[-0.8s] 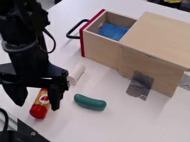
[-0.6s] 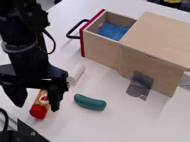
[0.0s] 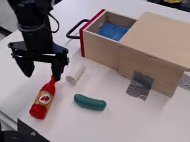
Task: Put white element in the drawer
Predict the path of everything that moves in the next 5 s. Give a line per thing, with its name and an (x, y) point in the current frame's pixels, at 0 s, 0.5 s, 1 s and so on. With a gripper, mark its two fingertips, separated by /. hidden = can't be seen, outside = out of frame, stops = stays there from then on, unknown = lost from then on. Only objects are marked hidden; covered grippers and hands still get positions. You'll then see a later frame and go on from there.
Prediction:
white cylindrical shaker: (76, 74) (77, 73) (80, 71) (81, 70) (81, 70) (79, 70) (78, 69) (77, 69) (78, 70) (76, 60) (73, 38)
black robot gripper: (29, 77)/(57, 81) (37, 81)/(62, 85) (47, 79)/(70, 82) (52, 75)/(75, 78) (56, 71)/(78, 73) (59, 70)/(81, 72) (62, 72)/(84, 73) (65, 73)/(86, 74) (70, 72)/(86, 75) (70, 63)/(84, 66) (66, 41)/(82, 44)

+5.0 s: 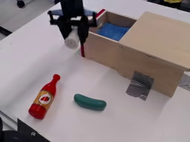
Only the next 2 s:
white cylindrical shaker: (73, 38) (85, 23) (94, 17) (101, 24) (107, 31)
black robot gripper: (66, 41)/(82, 44) (78, 25)/(93, 29) (88, 19)/(104, 22) (94, 24)/(113, 28) (101, 30)/(122, 34)

